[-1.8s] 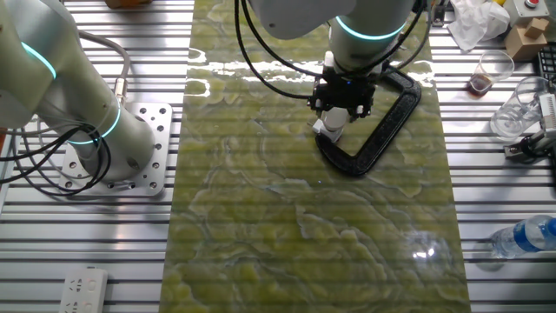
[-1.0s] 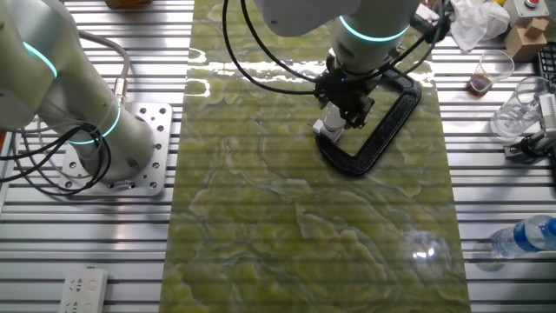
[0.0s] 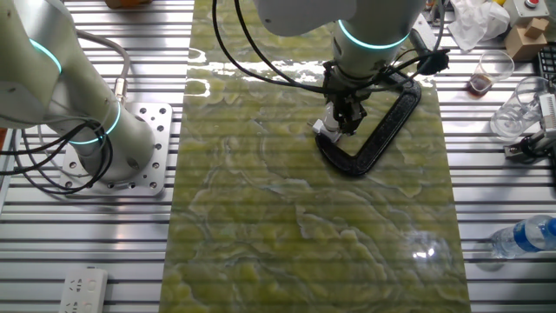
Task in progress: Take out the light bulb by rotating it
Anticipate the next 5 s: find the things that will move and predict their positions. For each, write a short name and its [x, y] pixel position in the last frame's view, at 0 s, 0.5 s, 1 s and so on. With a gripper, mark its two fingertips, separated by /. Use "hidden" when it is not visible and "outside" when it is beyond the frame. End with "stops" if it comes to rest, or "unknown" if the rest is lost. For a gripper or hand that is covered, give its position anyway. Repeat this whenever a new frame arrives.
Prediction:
gripper: [330, 105]/[341, 129] [331, 106]/[341, 130] [332, 107]/[342, 131] [332, 107]/[342, 131] [333, 110]/[341, 130] [332, 111]/[342, 128] [331, 112]/[343, 127] [329, 113]/[345, 126] [328, 115]/[346, 125] stops

